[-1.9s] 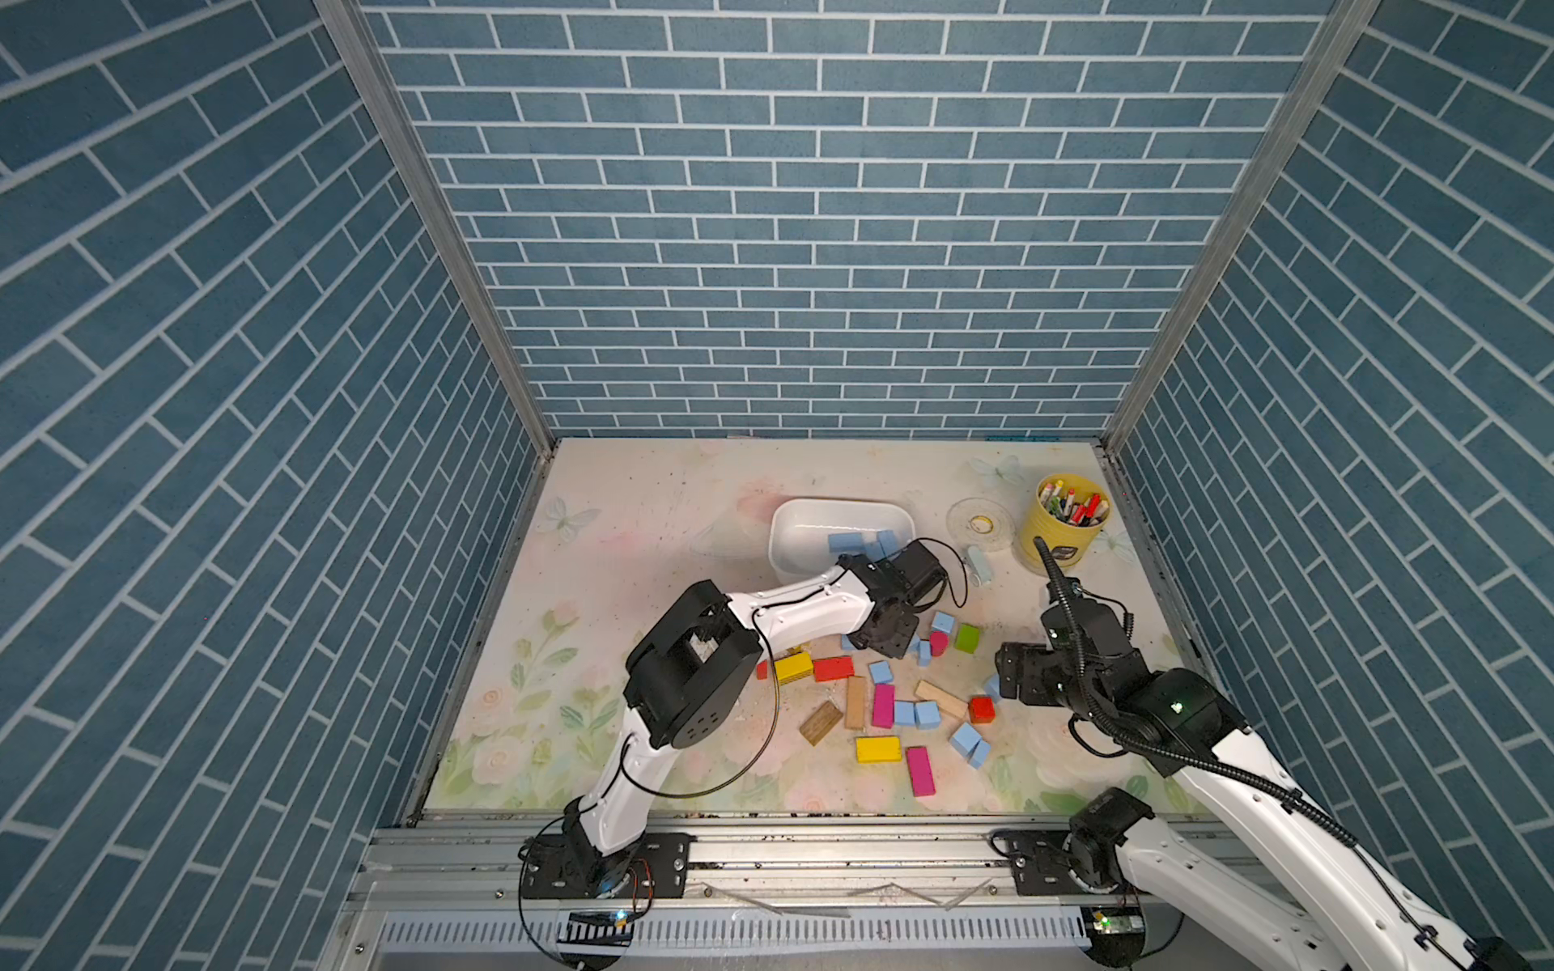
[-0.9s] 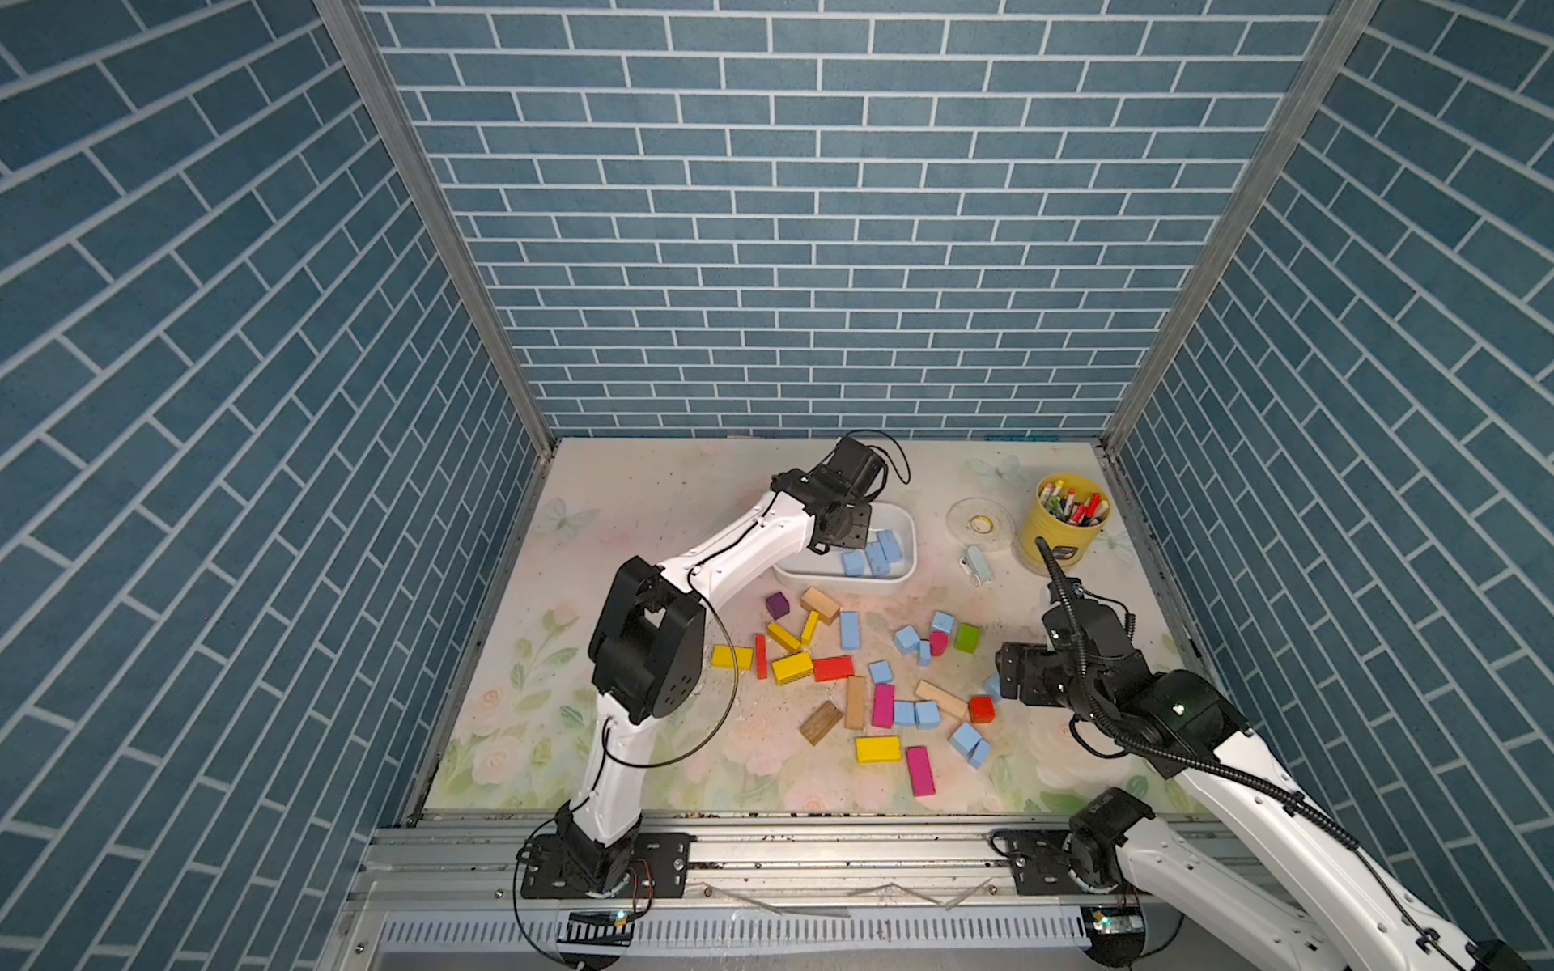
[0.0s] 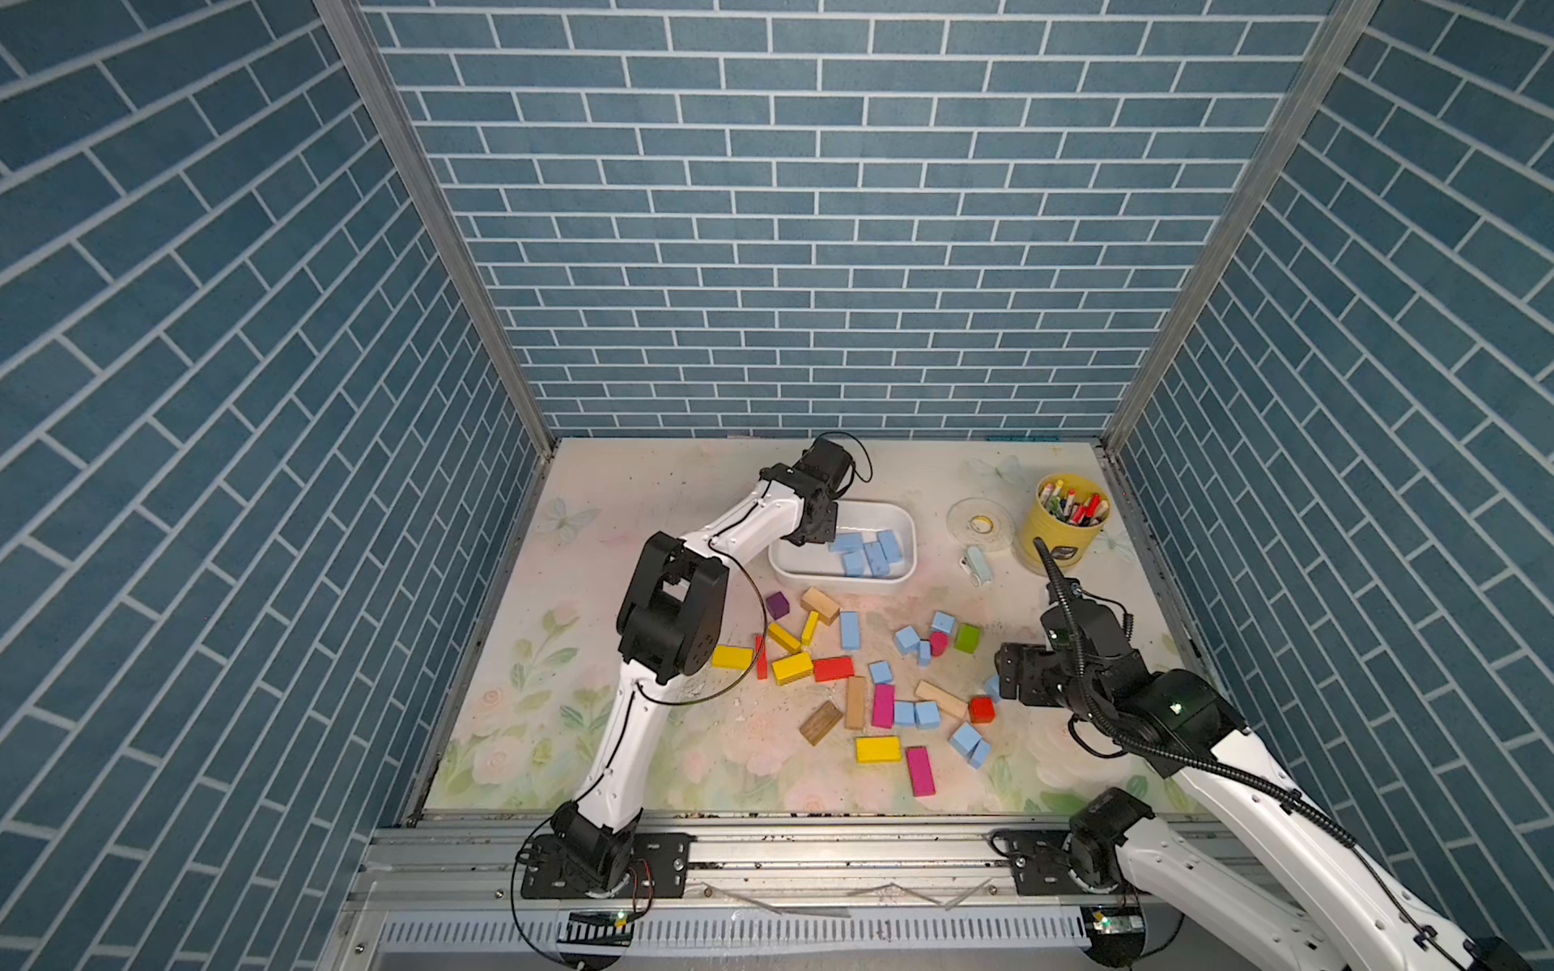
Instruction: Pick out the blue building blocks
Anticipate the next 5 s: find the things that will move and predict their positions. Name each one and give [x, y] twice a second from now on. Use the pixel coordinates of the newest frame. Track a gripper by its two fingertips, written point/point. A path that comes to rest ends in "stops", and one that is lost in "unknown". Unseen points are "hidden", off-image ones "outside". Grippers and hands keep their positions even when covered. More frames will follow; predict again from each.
robot's left gripper: [795, 527]/[812, 529] [790, 524]/[816, 527] [785, 503]/[827, 505] [824, 555]/[880, 568] [861, 599]/[917, 619] [880, 603]/[928, 623] [887, 612]/[922, 632] [894, 616]/[921, 642] [899, 619]/[920, 645] [893, 625]/[910, 647] [896, 628]/[907, 643]

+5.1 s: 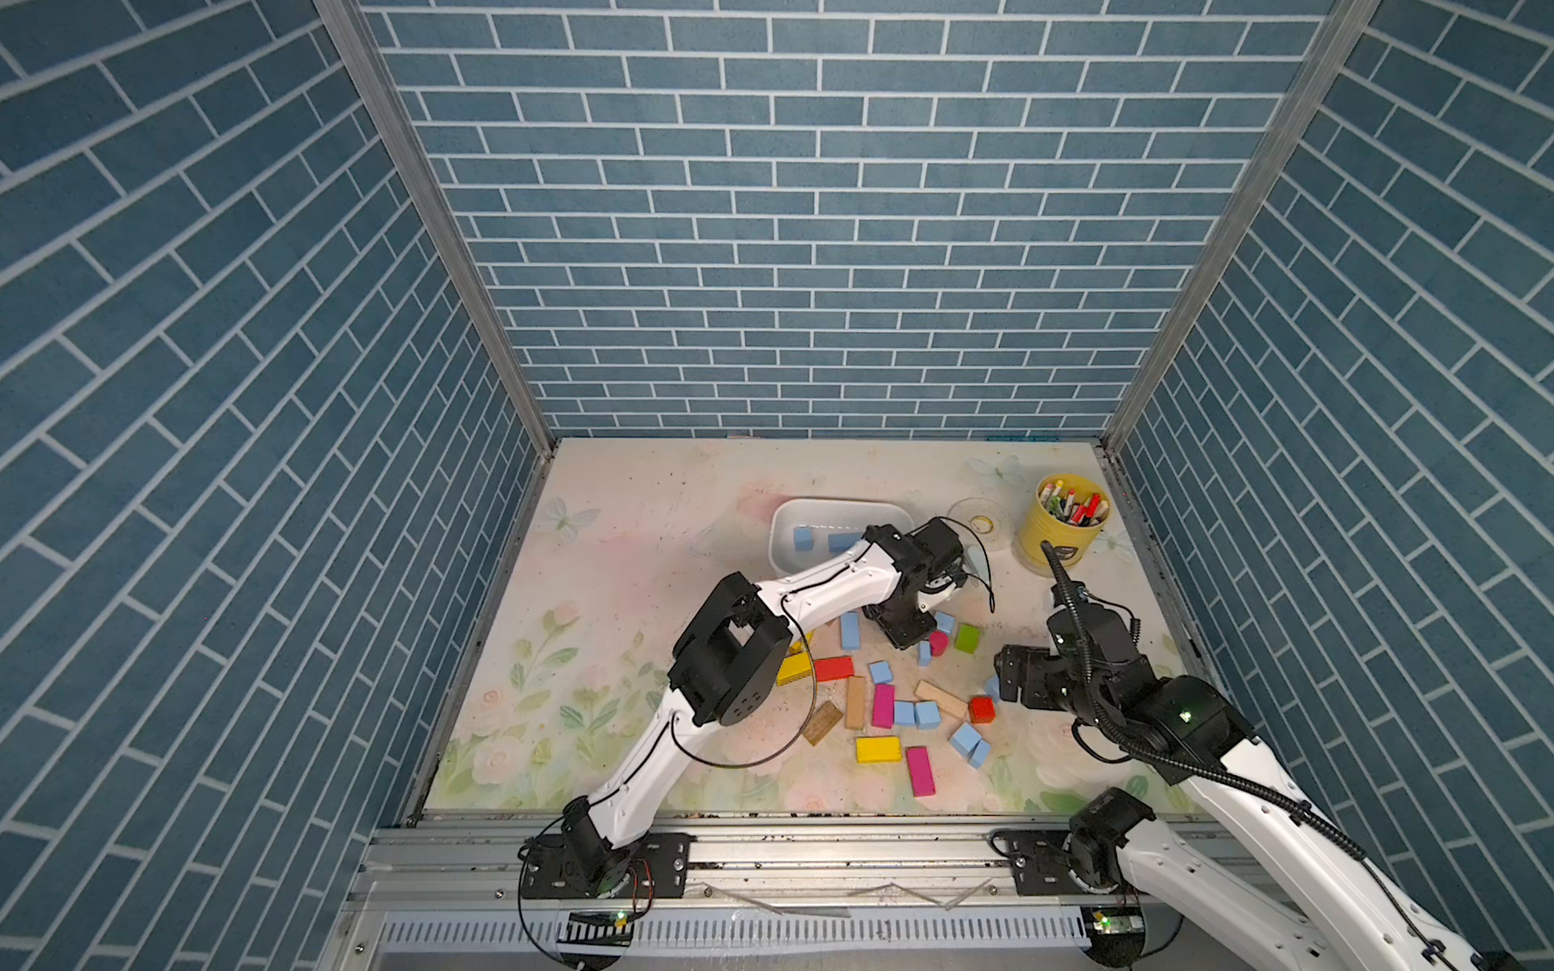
robot's left gripper: [896, 627]/[907, 642] [885, 566]/[900, 580] [812, 535]/[830, 540] [798, 547]/[816, 549] [796, 537]/[813, 538] [789, 538]/[817, 538] [784, 520]/[827, 519] [775, 544]/[834, 545] [772, 596]/[831, 606] [810, 601]/[865, 625] [815, 598]/[869, 622]
robot's right gripper: [997, 660]/[1059, 666] [997, 660]/[1059, 666] [996, 660]/[1059, 666] [969, 666]/[1030, 665] [952, 664]/[1007, 657] [953, 665]/[1008, 659] [954, 665]/[1010, 659] [961, 669]/[1016, 667] [981, 676]/[1031, 678] stops

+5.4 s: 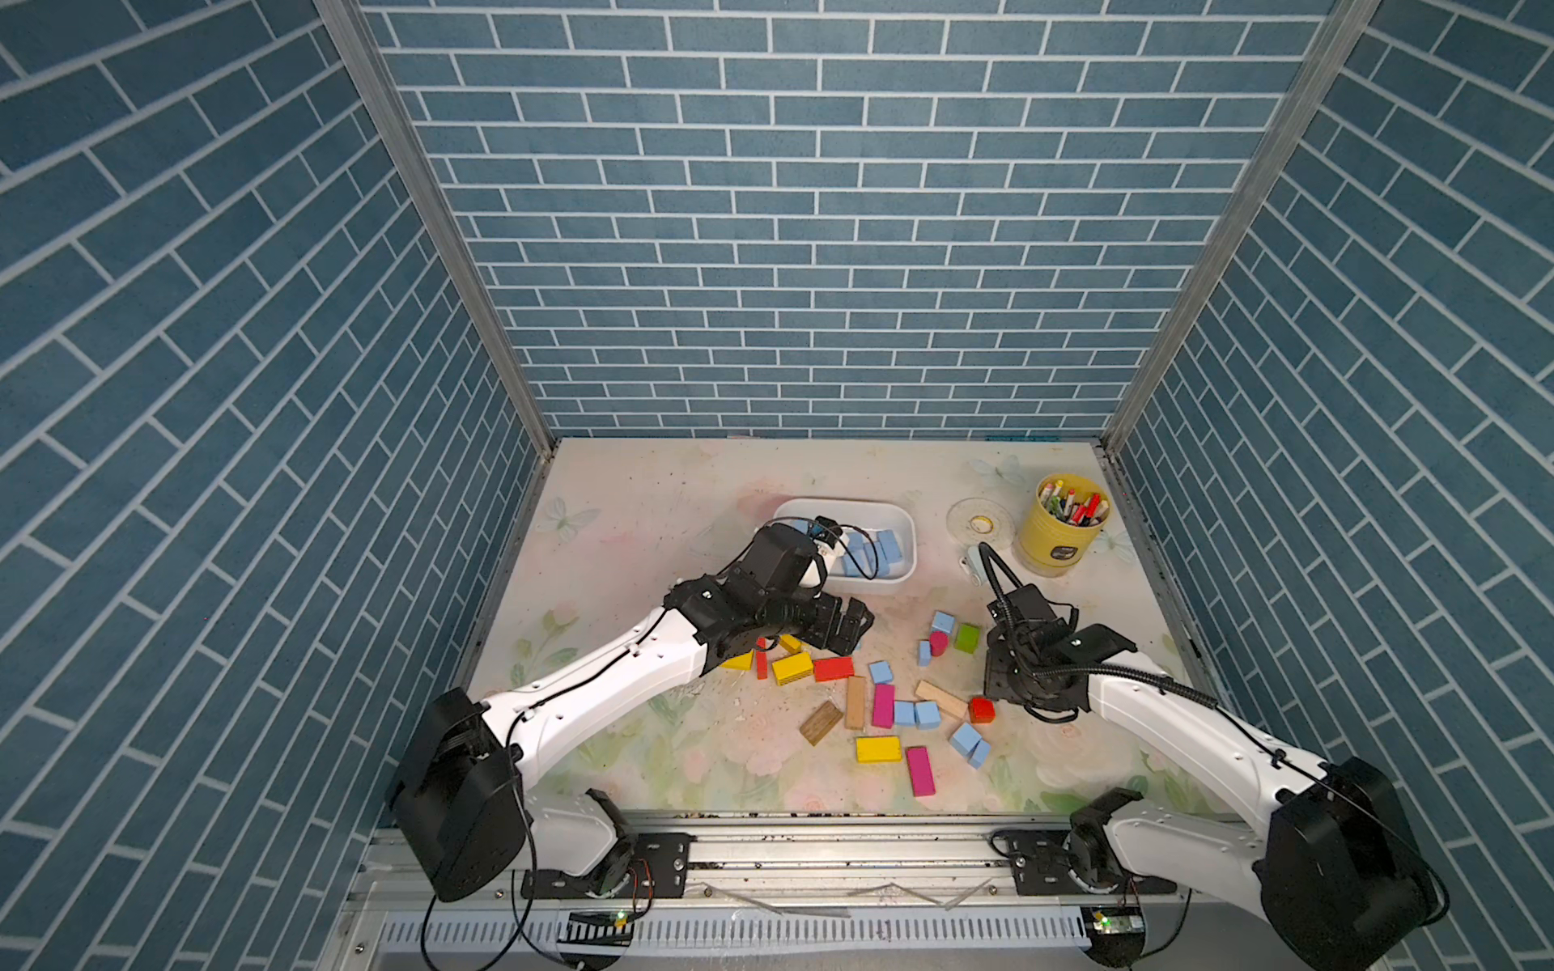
robot's left gripper: [817, 597]/[872, 621] [818, 600]/[872, 625] [818, 601]/[872, 626] [818, 602]/[872, 628] [817, 603]/[871, 629] [817, 603]/[871, 629] [817, 603]/[871, 629] [818, 603]/[872, 628] [818, 603]/[872, 628] [814, 603]/[868, 628] [783, 587]/[843, 609]
robot's right gripper: [990, 681]/[1027, 689] [987, 684]/[1017, 691] [986, 680]/[1013, 686] [982, 675]/[1005, 680] [977, 670]/[1012, 678] [982, 684]/[1024, 699] [986, 688]/[1022, 705] [977, 695]/[1008, 710] [975, 696]/[996, 707] [979, 690]/[997, 700] [955, 618]/[973, 625]

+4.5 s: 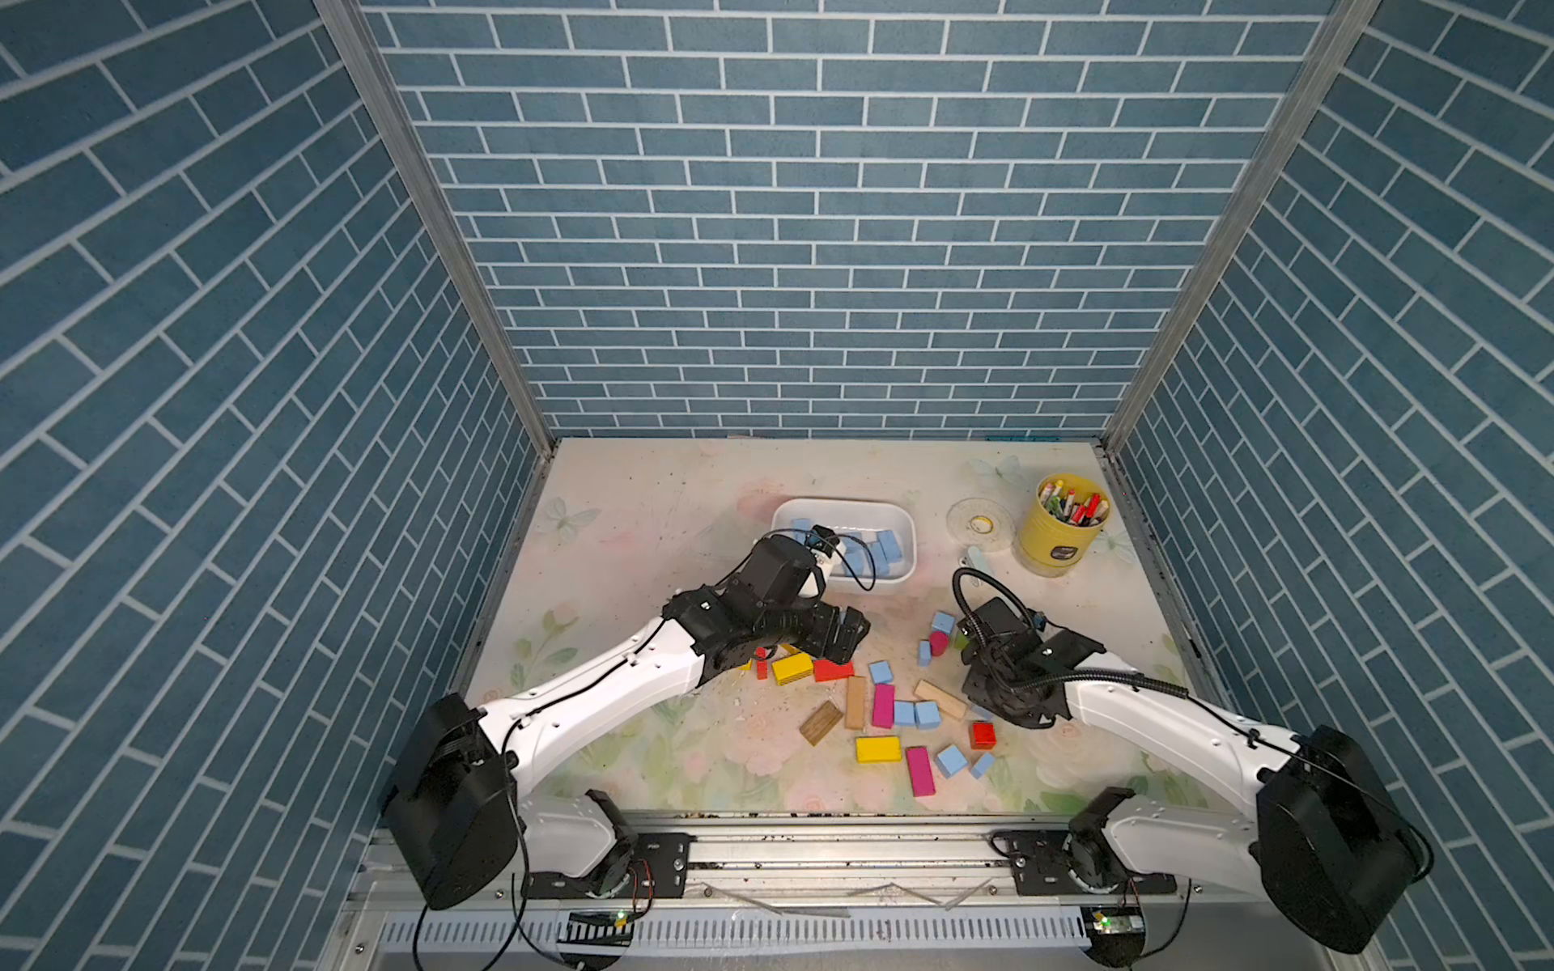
robot's left gripper: [814, 603]/[868, 628] [783, 587]/[843, 609] [739, 588]/[801, 599] [720, 587]/[783, 593] [720, 589]/[783, 594] [720, 592]/[783, 596] [720, 594]/[783, 597] [725, 599]/[786, 602] [732, 597]/[792, 601] [740, 607]/[798, 612] [769, 600]/[821, 612]
robot's right gripper: [979, 690]/[997, 700] [955, 618]/[973, 625] [889, 565]/[906, 570] [822, 534]/[837, 540] [804, 554]/[819, 560] [787, 550]/[813, 564] [795, 523]/[830, 540] [861, 557]/[916, 573] [927, 635]/[988, 646] [930, 694]/[986, 698] [918, 716]/[973, 707]

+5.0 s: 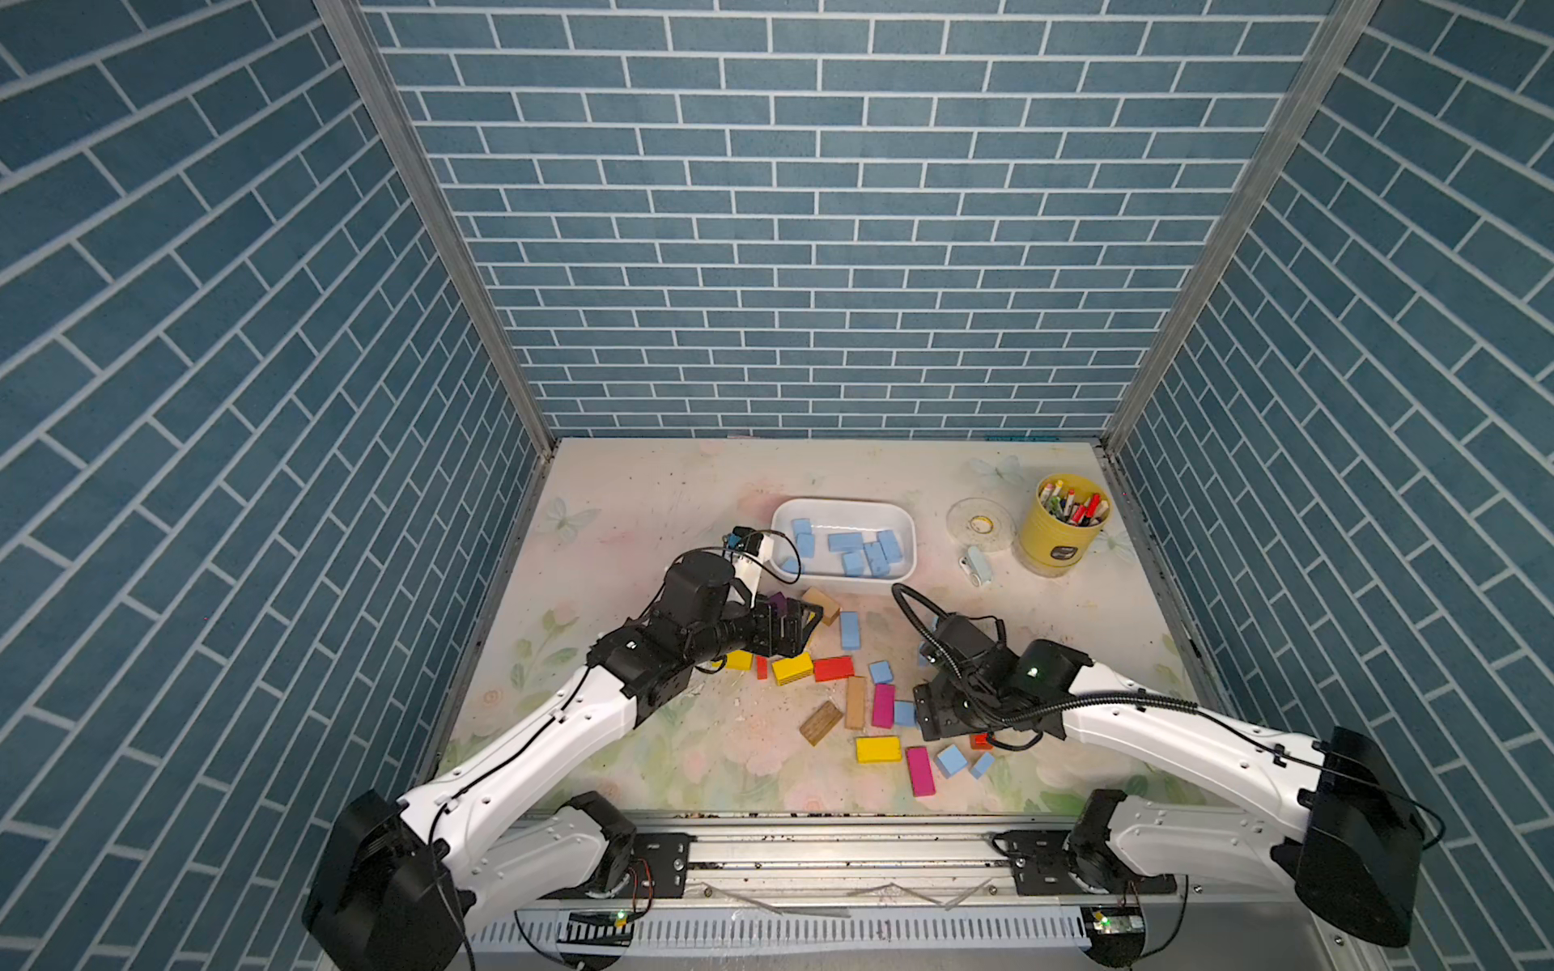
robot's left gripper: [769, 600]/[821, 612] [770, 595]/[822, 609] [770, 597]/[821, 612] [768, 595]/[820, 610] [756, 591]/[810, 605] [748, 591]/[803, 604] [743, 594]/[799, 608] stops
robot's right gripper: [918, 716]/[973, 707] [917, 718]/[952, 709] [918, 719]/[940, 713] [917, 712]/[935, 708] [901, 647]/[919, 644] [856, 576]/[873, 575] [811, 547]/[826, 549] [799, 550]/[813, 554] [791, 556]/[813, 563] [785, 550]/[815, 561] [800, 521]/[837, 535]

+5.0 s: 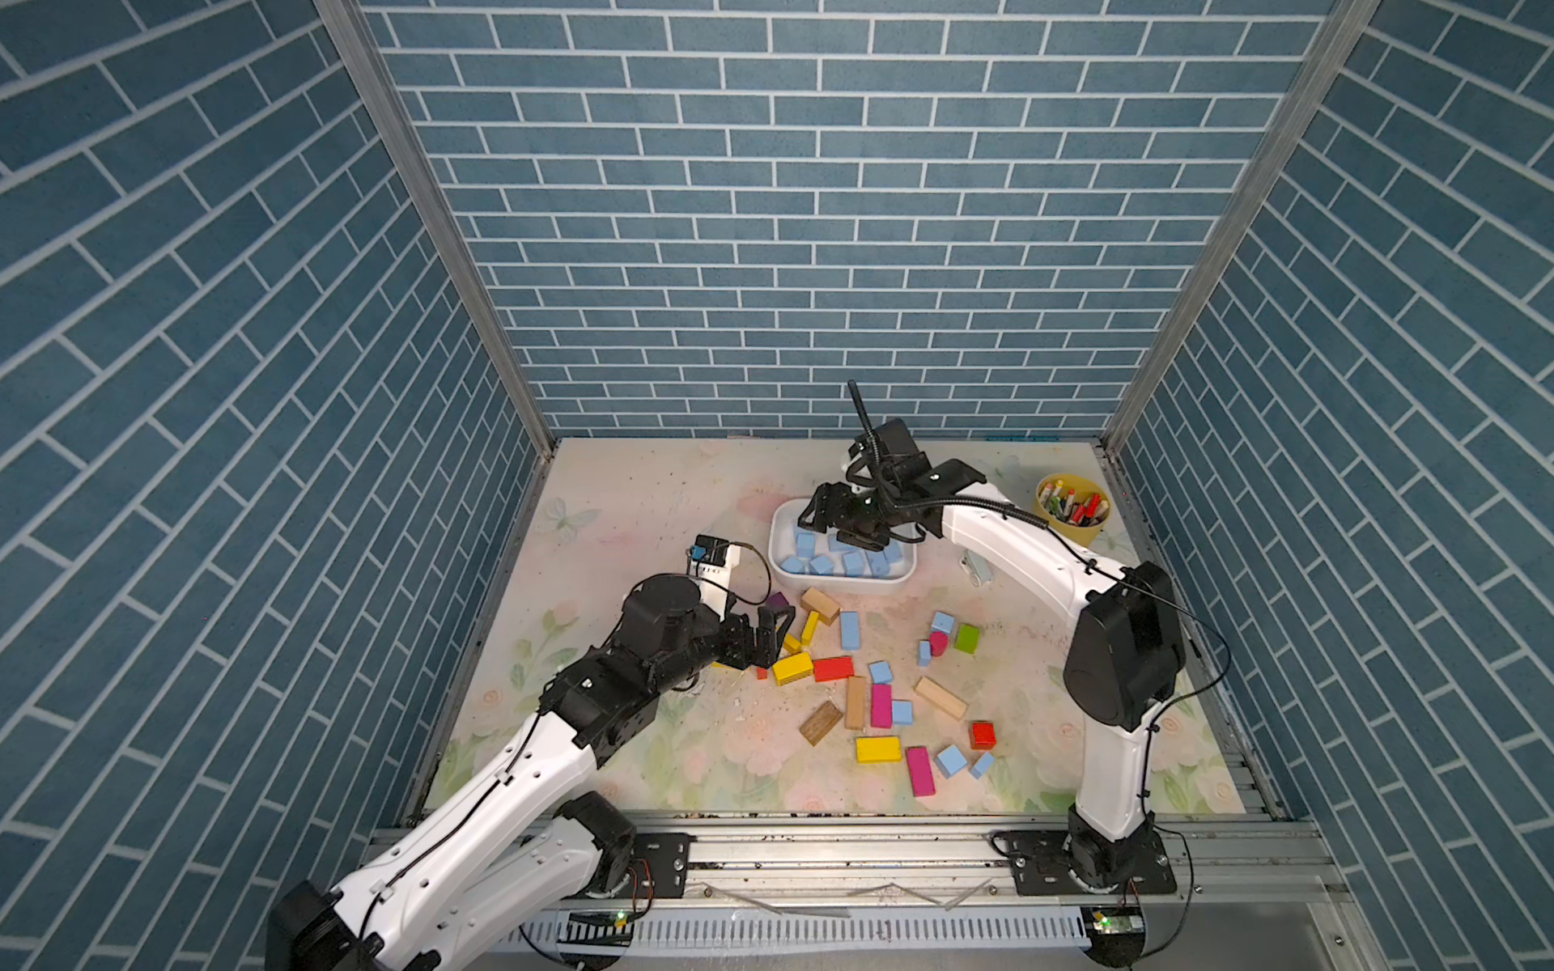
robot's right gripper: [800, 521]/[837, 535] [859, 546]/[902, 556] [926, 632]/[975, 638] [950, 662]/[1002, 668] [948, 656]/[1000, 662] [935, 620]/[981, 632] [925, 611]/[961, 622] stops

